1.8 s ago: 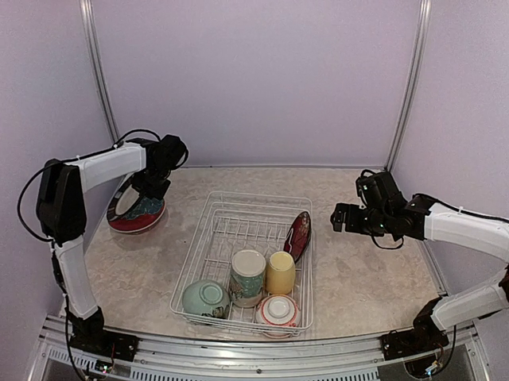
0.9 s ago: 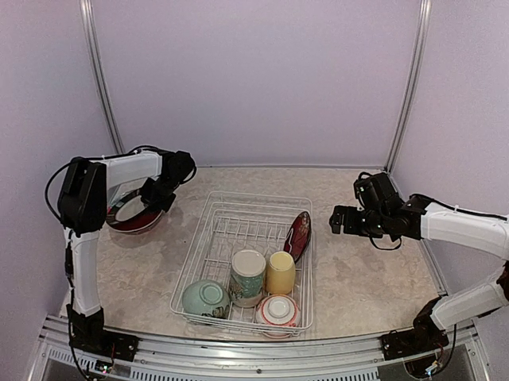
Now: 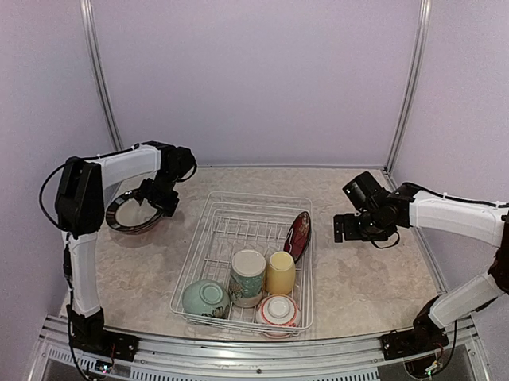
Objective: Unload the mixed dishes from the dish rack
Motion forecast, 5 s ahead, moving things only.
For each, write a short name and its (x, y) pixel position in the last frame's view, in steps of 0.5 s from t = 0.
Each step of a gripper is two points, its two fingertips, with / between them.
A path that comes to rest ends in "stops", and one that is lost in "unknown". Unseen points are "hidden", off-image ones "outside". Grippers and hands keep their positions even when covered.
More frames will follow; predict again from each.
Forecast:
small red floral plate: (298, 237) (298, 237) (298, 237) (298, 237) (297, 237) (297, 236) (303, 227) (311, 209) (290, 178) (257, 168) (252, 162)
robot's left gripper: (142, 204)/(164, 215) (144, 166)/(175, 168) (167, 151)/(198, 146) (172, 156)/(203, 155) (172, 157)/(204, 157) (170, 156)/(202, 158) (171, 159)/(203, 160) (175, 162)/(207, 164) (207, 173)/(228, 160) (236, 177)/(239, 160) (235, 166)/(235, 164)
robot's right gripper: (335, 233)/(367, 233) (316, 212)/(352, 212) (301, 214)/(332, 215) (302, 226)/(314, 225) (305, 226)/(308, 226) (306, 224)/(308, 224) (316, 212)/(318, 212) (331, 195)/(333, 195) (312, 166)/(314, 166) (276, 157)/(277, 157) (273, 148)/(274, 149)

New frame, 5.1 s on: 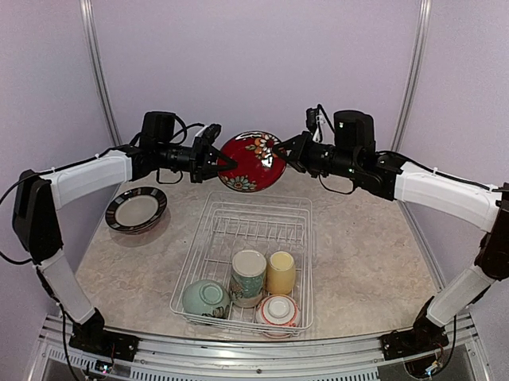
small red floral plate: (252, 161) (198, 170) (145, 185) (133, 195) (132, 200) (135, 205) stops
robot's left gripper: (235, 167)/(235, 165) (197, 159)/(198, 157) (127, 195)/(129, 193) (119, 204)/(120, 201) (124, 209)/(125, 207) (122, 216)/(127, 202) (113, 221)/(126, 195) (141, 162)/(161, 141) (167, 149)/(189, 134) (169, 155)/(190, 141) (177, 159)/(199, 147)
robot's right gripper: (273, 149)/(274, 150) (277, 155)/(293, 167) (296, 155)/(315, 164) (304, 164)/(323, 173) (323, 162)/(342, 172) (323, 169)/(343, 177) (293, 207)/(316, 207) (260, 228)/(287, 219) (226, 274)/(255, 253) (231, 286)/(259, 264) (233, 282)/(257, 264)

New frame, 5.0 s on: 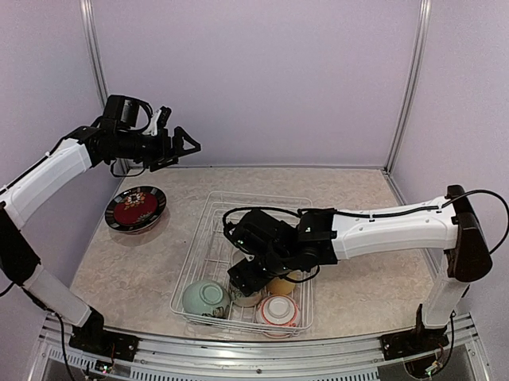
tall teal and cream patterned mug: (247, 279) (250, 275) (245, 236) (252, 210) (261, 181) (255, 176) (246, 174) (233, 173) (214, 175) (184, 183) (171, 191)
robot's left gripper: (178, 159)/(199, 148) (177, 161)/(199, 150) (177, 161)/(199, 150) (193, 163)/(207, 148) (222, 174)/(222, 155) (239, 179)/(235, 166) (243, 174)/(241, 170) (238, 175)/(236, 171) (211, 159)/(211, 155) (178, 163)/(182, 162) (182, 195)/(186, 194)
robot's right gripper: (233, 282)/(257, 264) (235, 277)/(260, 259) (234, 233)/(261, 223) (253, 204)/(276, 204) (265, 173)/(284, 177) (259, 169)/(275, 172) (255, 167)/(267, 172) (261, 165)/(275, 173) (283, 161)/(302, 171) (283, 167)/(305, 176) (283, 169)/(305, 177)

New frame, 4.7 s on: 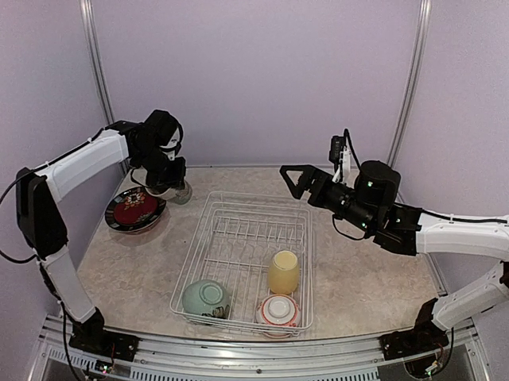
tall teal and cream patterned mug: (169, 187) (172, 195) (175, 204) (177, 208) (179, 208) (181, 206) stops
yellow mug: (283, 272) (283, 272) (283, 272) (283, 272) (283, 272) (283, 272) (283, 272) (283, 272) (283, 272) (283, 272) (271, 264)
robot's left gripper: (179, 187)/(183, 187) (183, 201)/(188, 201) (185, 209)/(189, 209) (186, 213)/(190, 213) (184, 207)/(194, 208) (172, 182)/(194, 180) (172, 165)/(196, 160) (176, 162)/(200, 158) (179, 165)/(204, 161) stops
robot's right gripper: (283, 168)/(305, 177) (282, 169)/(304, 178) (279, 173)/(301, 182) (279, 174)/(301, 182) (278, 178)/(301, 186) (267, 200)/(295, 200) (247, 250)/(278, 235) (265, 273)/(296, 255) (268, 276)/(293, 261) (268, 276)/(291, 261) (260, 261)/(285, 249)

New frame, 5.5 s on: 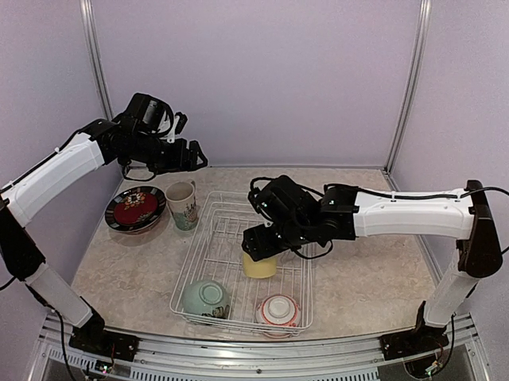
yellow mug: (259, 256) (255, 272) (249, 284) (250, 284) (252, 283) (254, 282) stops
robot's left gripper: (182, 166)/(207, 164) (182, 166)/(207, 164) (183, 167)/(209, 164) (185, 169)/(211, 167) (186, 170)/(211, 168) (188, 173)/(214, 172) (190, 175)/(216, 175) (191, 178)/(217, 178) stops
robot's right gripper: (245, 245)/(270, 237) (257, 218)/(258, 218) (239, 246)/(266, 238) (230, 289)/(258, 267) (237, 295)/(263, 272) (240, 289)/(273, 273) (237, 273)/(272, 259) (238, 281)/(275, 277) (236, 272)/(268, 273) (239, 279)/(269, 279) (242, 278)/(271, 277)

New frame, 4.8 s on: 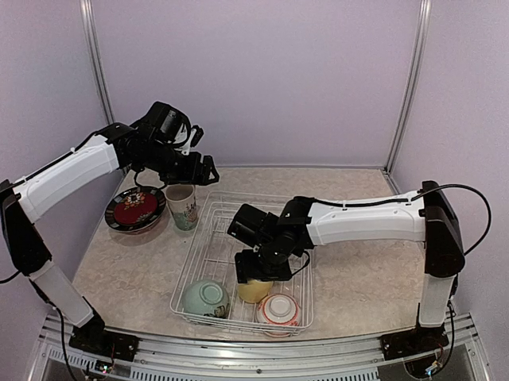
yellow mug: (254, 281) (258, 275) (260, 255) (257, 236) (250, 218) (246, 207) (246, 207) (245, 203) (245, 202) (233, 211) (172, 218)
robot's left gripper: (192, 179)/(218, 179) (192, 179)/(218, 179) (192, 179)/(218, 179) (188, 172)/(211, 163) (197, 199)/(199, 173) (238, 210)/(237, 188) (248, 202)/(243, 185) (245, 202)/(243, 195) (244, 197)/(243, 195) (233, 205)/(233, 203) (178, 208)/(180, 207)
robot's right gripper: (240, 279)/(269, 278) (243, 270)/(272, 268) (245, 248)/(271, 250) (247, 225)/(267, 233) (244, 200)/(260, 212) (239, 194)/(252, 206) (239, 189)/(250, 202) (242, 188)/(251, 202) (242, 185)/(249, 200) (262, 180)/(273, 198) (264, 192)/(282, 206)

